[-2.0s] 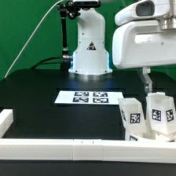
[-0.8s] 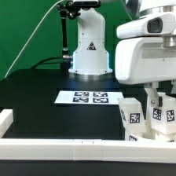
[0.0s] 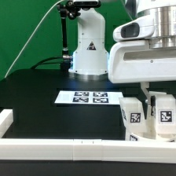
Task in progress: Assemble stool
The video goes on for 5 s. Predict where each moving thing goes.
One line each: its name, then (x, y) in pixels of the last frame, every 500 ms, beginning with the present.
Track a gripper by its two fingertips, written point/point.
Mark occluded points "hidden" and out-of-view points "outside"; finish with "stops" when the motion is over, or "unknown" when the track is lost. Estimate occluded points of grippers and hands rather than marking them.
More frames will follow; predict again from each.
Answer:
white stool leg: (166, 117) (166, 117) (166, 117) (168, 118) (171, 119) stops
white stool leg: (156, 111) (153, 111) stops
gripper: (156, 105)/(174, 105) (158, 105)/outside (160, 104)/(174, 105) (163, 104)/(170, 106) (169, 104)/(174, 107) (174, 90)/outside (166, 93)/outside (161, 94)/outside (167, 94)/outside (168, 94)/outside (173, 96)/outside

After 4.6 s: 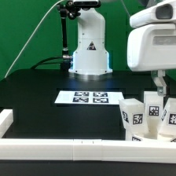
white stool leg: (171, 119) (171, 119) (171, 119) (171, 119) (169, 119) (167, 120) (168, 121) (170, 121) (168, 121) (165, 120) (165, 119)
gripper: (169, 95)/outside (173, 96)/outside outside (168, 107)/outside (164, 109)/(174, 103) (166, 107)/(173, 105) (163, 108)/outside (163, 108)/outside (161, 107)/outside (160, 106)/(174, 108) (165, 106)/(172, 108)

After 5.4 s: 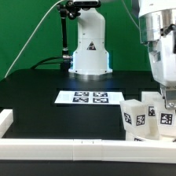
white stool leg: (166, 119) (165, 120) (164, 120) (164, 120) (164, 120) (164, 120) (164, 120) (164, 120) (164, 120) (164, 120) (162, 120)
gripper: (168, 106)/(171, 108) (169, 104)/(171, 107) (170, 94)/outside (161, 93)/outside (157, 94)/outside (155, 94)/outside (152, 99)/outside (158, 104)/(173, 98) (160, 108)/(174, 101) (161, 110)/(174, 103) (164, 109)/(172, 105)

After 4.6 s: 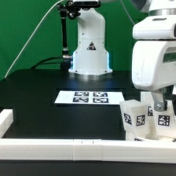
white stool leg: (164, 120) (161, 120) (160, 120) (162, 120) (165, 121) (168, 121) (167, 121) (169, 121) (168, 121) stops
white stool leg: (135, 119) (131, 118) (129, 117) (131, 117) (132, 117) (134, 118) (131, 117) (134, 115) (134, 115) stops
white stool leg: (151, 111) (150, 111) (150, 111) (152, 111) (153, 111) (155, 111) (154, 111) (156, 110) (154, 110) (153, 110) (153, 110)
round white stool seat: (152, 140) (149, 139) (146, 139) (148, 139) (150, 139) stops
gripper: (163, 109)/(174, 104) (163, 109)/(172, 105) (155, 109)/(171, 108) (157, 108)/outside (160, 107)/outside (163, 107)/(174, 110) (163, 107)/(168, 110) (172, 107)/(167, 109) (174, 107)/(164, 109) outside/(162, 109) (172, 87)/(154, 88)

